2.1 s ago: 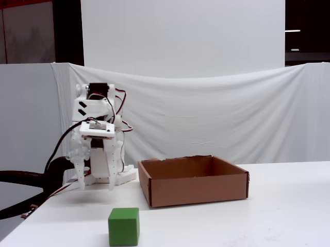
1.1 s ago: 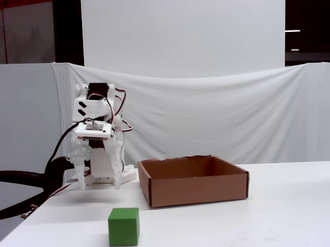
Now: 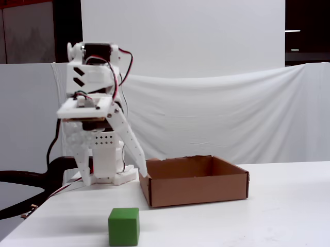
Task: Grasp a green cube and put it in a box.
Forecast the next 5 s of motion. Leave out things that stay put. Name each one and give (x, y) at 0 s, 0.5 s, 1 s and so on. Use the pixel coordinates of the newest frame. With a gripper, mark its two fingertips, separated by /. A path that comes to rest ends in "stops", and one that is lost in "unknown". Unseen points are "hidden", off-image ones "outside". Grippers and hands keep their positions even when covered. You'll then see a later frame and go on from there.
green cube: (124, 226) (124, 226) (124, 226) (123, 226) (123, 225) (132, 201) (154, 145) (168, 158) (169, 174) (168, 184) (168, 184)
gripper: (101, 194)/(127, 191) (106, 217)/(131, 217) (114, 236)/(137, 237) (119, 242)/(131, 243) (121, 241)/(128, 242) (119, 224)/(125, 224) (145, 153)/(151, 152) (165, 162)/(171, 161) (167, 194)/(175, 193) (166, 153)/(178, 150) (115, 147)/(116, 146)

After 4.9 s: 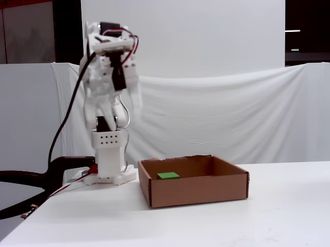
gripper: (128, 138)/(131, 136) (100, 190)/(101, 190) (99, 198)/(99, 198) (100, 199)/(108, 199) stops

